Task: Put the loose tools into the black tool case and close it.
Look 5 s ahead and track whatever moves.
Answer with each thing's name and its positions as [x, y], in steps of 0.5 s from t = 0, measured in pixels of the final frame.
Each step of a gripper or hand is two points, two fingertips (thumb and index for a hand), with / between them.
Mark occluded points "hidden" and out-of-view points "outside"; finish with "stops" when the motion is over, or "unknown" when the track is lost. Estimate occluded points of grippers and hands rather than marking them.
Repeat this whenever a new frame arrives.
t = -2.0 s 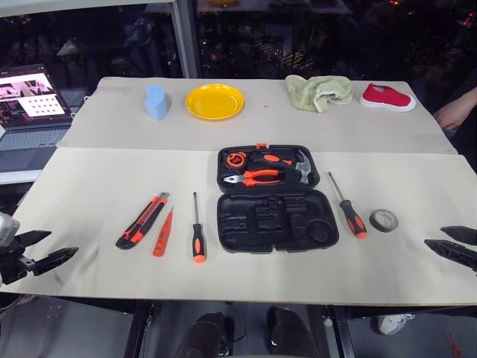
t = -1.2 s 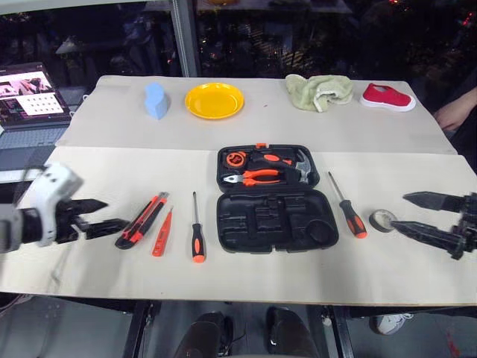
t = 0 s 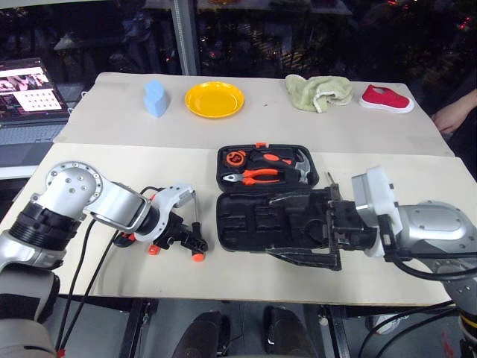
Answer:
black and orange screwdriver: [198, 233] [209, 230] [209, 227] [205, 193] [228, 162] [247, 178] [265, 194] stops
black and orange screwdriver: [349, 210] [353, 213] [353, 213] [354, 213] [356, 213] stops
orange voltage tester pen: [160, 233] [168, 230] [168, 230] [167, 230] [168, 229] [169, 228] [171, 227] hidden hidden hidden hidden
left gripper: [195, 244]/[207, 249] [200, 239]/[211, 244] [201, 235]/[211, 239] [195, 204]/[205, 207] [213, 173]/[221, 177] [229, 181]/[235, 187] [246, 189]/[248, 196] [250, 187]/[254, 195] [255, 186]/[260, 194] [260, 184]/[267, 193] [252, 180]/[257, 192]
right gripper: [268, 201]/[266, 251] [266, 201]/[259, 252] [300, 195]/[285, 238] [316, 196]/[300, 236] [329, 195]/[311, 232] [343, 189]/[321, 221] [356, 183]/[330, 210] [355, 185]/[329, 211] [354, 188]/[327, 214] [353, 192]/[326, 216] [375, 204]/[344, 223]
human hand: [432, 119]/[438, 131] [440, 125]/[446, 139] [439, 125]/[446, 140] [441, 123]/[449, 138] [441, 121]/[449, 136] [444, 121]/[451, 135] [446, 120]/[452, 134] [445, 120]/[452, 135] [444, 120]/[451, 135] stops

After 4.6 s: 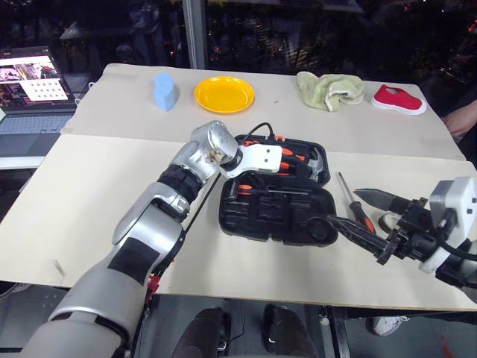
black and orange screwdriver: [267, 191] [265, 192] [264, 193] [261, 194] [257, 195] [259, 195] [257, 194] [255, 194] [253, 194] stops
black and orange screwdriver: [359, 212] [358, 212] [356, 211] [353, 211] [349, 211] [351, 212] [338, 210] [313, 204] [289, 198] [277, 200] [276, 202]
orange voltage tester pen: hidden hidden hidden [168, 232] [165, 234] [165, 235] [164, 234] [162, 234] [161, 235] stops
orange and black utility knife: hidden hidden hidden [148, 220] [145, 222] [144, 223] [144, 222] [142, 223] [140, 223] stops
black tool case: [278, 192] [277, 193] [276, 193] [274, 193] [270, 195] [272, 195] [270, 194] [268, 194] [266, 193] stops
left gripper: [261, 183]/[268, 193] [250, 179]/[254, 192] [239, 175]/[240, 191] [227, 178]/[225, 199] [220, 198]/[212, 234] [230, 196]/[225, 234] [229, 193]/[225, 232] [224, 192]/[219, 230] [219, 191]/[213, 228] [218, 189]/[213, 226] [219, 186]/[214, 224]
right gripper: [353, 192]/[326, 216] [380, 207]/[349, 225] [407, 223]/[372, 234] [429, 234]/[393, 241] [420, 224]/[389, 236] [359, 212]/[338, 221] [346, 218]/[337, 225] [327, 208]/[320, 217] [307, 197]/[303, 209] [296, 192]/[293, 206] [288, 188]/[285, 203]
human hand: [443, 119]/[450, 134] [441, 120]/[448, 134] [439, 121]/[446, 134] [436, 122]/[443, 135] [435, 125]/[440, 139] [456, 130]/[457, 146] [458, 127]/[460, 141] [459, 125]/[462, 140] [459, 123]/[463, 139] stops

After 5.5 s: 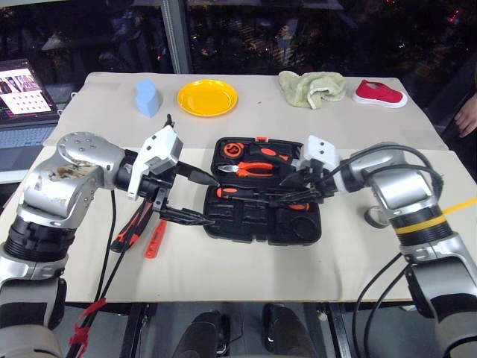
orange voltage tester pen: [157, 236] [157, 236] [157, 236] [157, 236] [158, 236] [161, 233] [162, 233] [158, 234] [158, 234] [164, 234] [171, 234]
left gripper: [220, 184]/[215, 222] [220, 185]/[215, 223] [219, 186]/[215, 224] [219, 189]/[216, 225] [187, 203]/[195, 234] [84, 232]/[109, 252] [135, 211]/[156, 231] [148, 222]/[162, 230] [155, 238]/[171, 243] [160, 238]/[174, 244] [163, 233]/[174, 239]
right gripper: [279, 184]/[278, 201] [272, 191]/[271, 200] [268, 196]/[267, 203] [267, 194]/[266, 199] [275, 175]/[275, 186] [276, 188]/[275, 224] [271, 193]/[271, 231] [264, 199]/[257, 239] [255, 197]/[247, 236] [257, 194]/[248, 233] [262, 192]/[250, 229]
human hand: [455, 119]/[459, 136] [453, 119]/[457, 136] [451, 119]/[454, 136] [451, 120]/[454, 137] [458, 123]/[462, 139] [458, 127]/[463, 144] [460, 127]/[465, 144] [455, 125]/[459, 141] stops

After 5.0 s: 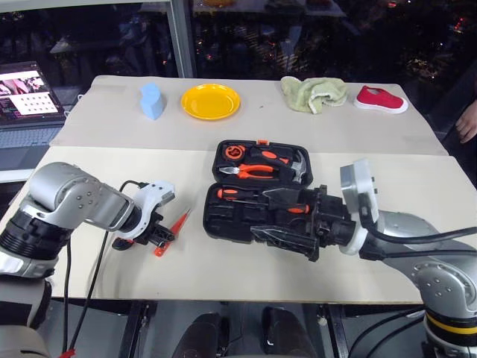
orange voltage tester pen: [171, 234] [171, 233] [171, 232] [178, 228] [211, 211] [239, 201] [241, 203] stops
left gripper: [163, 233]/[174, 239] [162, 232]/[173, 238] [162, 231]/[172, 237] [169, 227]/[177, 233] [200, 208]/[206, 215] [229, 197]/[232, 204] [230, 199]/[233, 206] [231, 200]/[234, 208] [234, 197]/[236, 206] [247, 184]/[245, 191] [245, 194]/[244, 198]
right gripper: [262, 192]/[250, 229] [264, 195]/[252, 231] [264, 194]/[252, 229] [268, 196]/[254, 230] [281, 202]/[266, 233] [292, 207]/[275, 236] [293, 205]/[274, 234] [294, 204]/[274, 231] [297, 203]/[274, 229] [301, 206]/[279, 230] [305, 206]/[283, 229]

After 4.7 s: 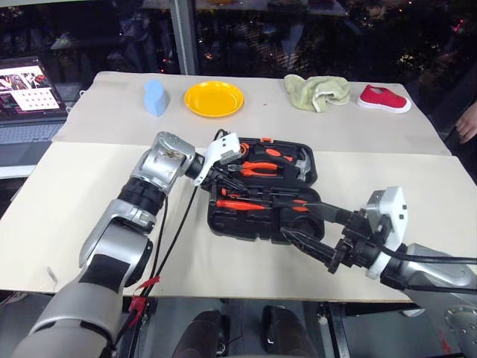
orange and black utility knife: hidden hidden hidden hidden [143, 220] hidden hidden [139, 221] [144, 220] [139, 221] [155, 197]
left gripper: [248, 189]/[247, 194] [244, 197]/[241, 201] [244, 199]/[241, 203] [241, 201]/[239, 205] [244, 186]/[243, 190] [243, 196]/[241, 200] [236, 199]/[234, 203] [221, 190]/[220, 197] [143, 195]/[158, 210] [132, 216]/[147, 224] [149, 197]/[158, 204]
right gripper: [303, 205]/[281, 229] [306, 206]/[284, 230] [306, 206]/[284, 230] [305, 205]/[282, 228] [306, 204]/[283, 227] [306, 205]/[284, 227] [306, 205]/[285, 227] [306, 203]/[285, 227] [287, 199]/[276, 230] [275, 202]/[262, 235] [283, 202]/[268, 233]
human hand: [456, 126]/[460, 142] [458, 126]/[461, 143] [457, 127]/[459, 143] [455, 127]/[458, 144] outside outside outside outside [442, 124]/[443, 136] [423, 115]/[430, 129] [431, 118]/[438, 132]

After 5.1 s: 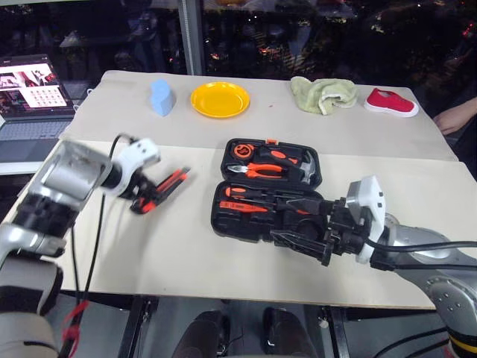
orange and black utility knife: [160, 191] [244, 220] [250, 225] [251, 225] [252, 225] [253, 225] [255, 226] [255, 227] [254, 227] stops
left gripper: [153, 191]/[161, 198] [232, 216]/[235, 230] [239, 218]/[243, 230] [247, 212]/[248, 221] [255, 207]/[253, 212] [250, 212]/[248, 216] [252, 218]/[249, 222] [253, 219]/[250, 223] [251, 220]/[248, 225] [246, 205]/[240, 227] [244, 195]/[237, 230]
right gripper: [285, 202]/[270, 233] [303, 220]/[285, 248] [305, 219]/[285, 247] [306, 215]/[285, 243] [308, 212]/[285, 239] [307, 213]/[285, 239] [306, 215]/[285, 240] [307, 215]/[285, 241] [309, 216]/[287, 241] [378, 231]/[352, 249] [404, 230]/[380, 243]
human hand: [434, 119]/[440, 133] [427, 116]/[434, 130] [428, 116]/[434, 130] outside outside outside outside outside [438, 128]/[432, 125] [434, 125]/[428, 122] [433, 121]/[427, 119]

